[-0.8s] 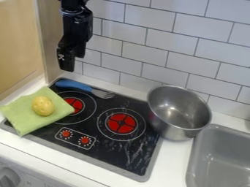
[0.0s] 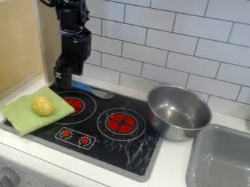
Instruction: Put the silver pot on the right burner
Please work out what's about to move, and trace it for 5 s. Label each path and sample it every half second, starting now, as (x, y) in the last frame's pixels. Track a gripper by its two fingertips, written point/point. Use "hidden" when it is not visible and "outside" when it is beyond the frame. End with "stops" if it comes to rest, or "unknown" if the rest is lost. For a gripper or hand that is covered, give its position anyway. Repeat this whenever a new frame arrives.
silver pot: (179, 112) (179, 112) (179, 112) (179, 112) (179, 112) (179, 112) (179, 112) (178, 109) (182, 97) (159, 86) (127, 86)
black robot gripper: (64, 89)/(78, 75) (93, 84)/(111, 70) (121, 78)/(144, 65) (127, 92)/(154, 80) (136, 105)/(166, 91) (140, 112)/(162, 103) (144, 119)/(157, 115) (147, 118)/(154, 115) (149, 108)/(155, 104) (124, 96)/(131, 93) (93, 97)/(100, 94)

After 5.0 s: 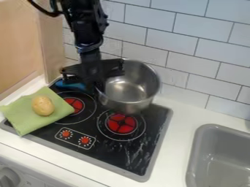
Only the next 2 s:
silver pot: (127, 86) (125, 103) (124, 111) (122, 112) (120, 113)
black robot gripper: (93, 97)/(100, 94) (92, 112)/(99, 108) (90, 119)/(97, 115) (81, 123)/(101, 118) (73, 127)/(105, 120)

